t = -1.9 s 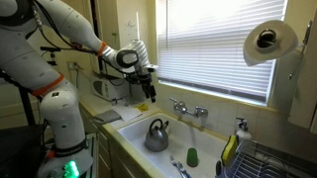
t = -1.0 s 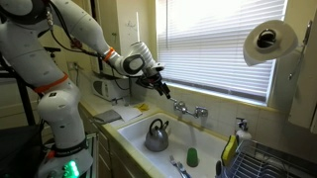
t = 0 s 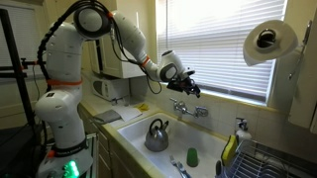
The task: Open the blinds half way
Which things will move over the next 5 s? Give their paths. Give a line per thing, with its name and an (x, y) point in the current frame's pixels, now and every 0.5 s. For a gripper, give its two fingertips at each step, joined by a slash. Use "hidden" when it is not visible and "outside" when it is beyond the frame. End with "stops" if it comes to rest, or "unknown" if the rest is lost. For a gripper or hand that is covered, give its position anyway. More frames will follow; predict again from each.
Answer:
gripper: (198, 97)/(189, 94) (201, 95)/(195, 94) (201, 94)/(200, 94) (201, 92)/(201, 92) (201, 91)/(201, 91) (201, 91)/(201, 91) (202, 93)/(202, 93) (202, 93)/(202, 93) (204, 91)/(204, 91) (206, 91)/(206, 91) (206, 88)/(206, 88)

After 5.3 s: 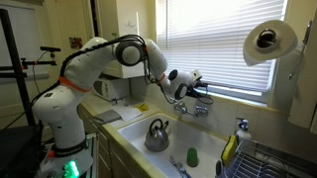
gripper: (206, 86)/(206, 86) (204, 86)/(204, 86) (200, 78)/(200, 78) (197, 72)/(197, 72) (191, 80)/(191, 80) (190, 87)/(190, 87) (194, 90)/(194, 90) (196, 91)/(196, 91) (198, 90)/(197, 90) (200, 86)/(200, 86) (200, 86)/(200, 86)

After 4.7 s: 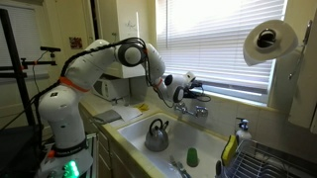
white window blinds: (219, 44) (219, 44) (219, 44) (219, 41) (219, 39) (219, 37) (219, 34) (219, 32) (219, 29) (219, 27) (219, 26)
gripper: (200, 86)/(200, 86) (200, 86)/(200, 86) (199, 86)/(199, 86) (200, 84)/(200, 84) (199, 79)/(199, 79) (199, 74)/(199, 74) (199, 70)/(199, 70) (199, 66)/(199, 66) (199, 62)/(199, 62) (200, 59)/(200, 59) (200, 54)/(200, 54)

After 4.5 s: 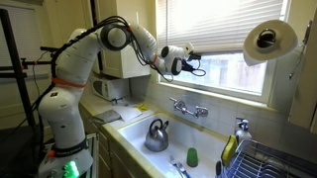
gripper: (200, 58)/(200, 58) (200, 53)/(200, 53) (199, 50)/(199, 50) (200, 56)/(200, 56) (200, 57)/(200, 57) (200, 61)/(200, 61) (201, 63)/(201, 63) (201, 62)/(201, 63) (200, 61)/(200, 61) (197, 57)/(197, 57) (197, 55)/(197, 55)

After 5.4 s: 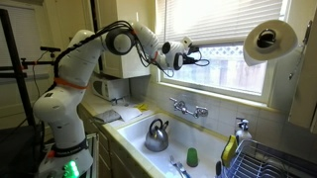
white window blinds: (219, 23) (218, 19) (218, 18) stops
gripper: (197, 51)/(197, 51) (196, 46)/(196, 46) (197, 39)/(197, 39) (198, 36)/(198, 36) (198, 37)/(198, 37) (196, 38)/(196, 38) (196, 38)/(196, 38) (191, 47)/(191, 47) (185, 59)/(182, 59) (173, 58)/(165, 57) (167, 58)/(158, 58)

